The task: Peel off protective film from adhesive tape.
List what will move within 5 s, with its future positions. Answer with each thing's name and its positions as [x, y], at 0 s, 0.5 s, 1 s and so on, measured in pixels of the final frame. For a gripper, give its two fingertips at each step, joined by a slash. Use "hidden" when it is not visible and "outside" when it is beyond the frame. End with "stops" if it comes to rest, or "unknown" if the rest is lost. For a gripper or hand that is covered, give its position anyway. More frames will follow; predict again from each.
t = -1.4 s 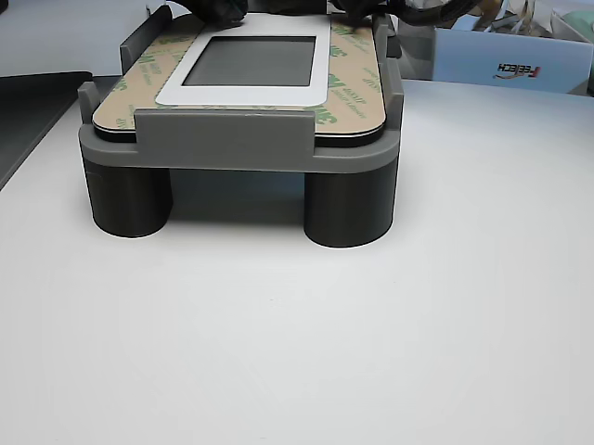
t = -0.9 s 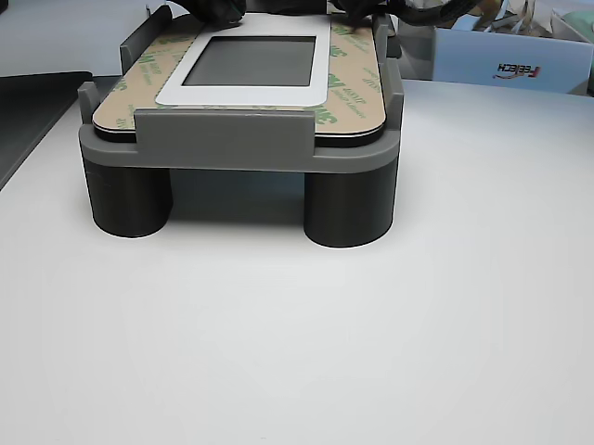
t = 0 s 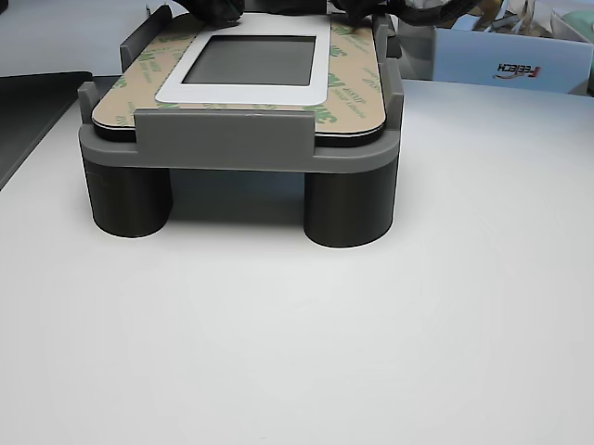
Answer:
left gripper: [217, 26]/[237, 20] [217, 26]/[237, 20] [218, 26]/[238, 20] [220, 26]/[240, 20] [223, 26]/[242, 20] [222, 26]/[242, 21] [220, 27]/[239, 21] [219, 22]/[238, 17] [218, 17]/[237, 12] [217, 11]/[237, 7] [223, 20]/[242, 15]

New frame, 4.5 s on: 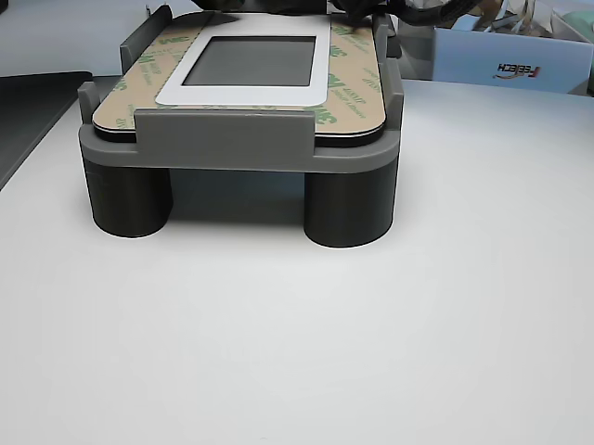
left gripper: [217, 11]/[237, 7] [223, 20]/[242, 15] [225, 25]/[244, 20] [220, 26]/[240, 20] [216, 25]/[236, 20] [212, 25]/[232, 19] [209, 20]/[229, 15] [205, 16]/[225, 11] [200, 23]/[218, 17] [202, 25]/[221, 19] [206, 26]/[226, 20]

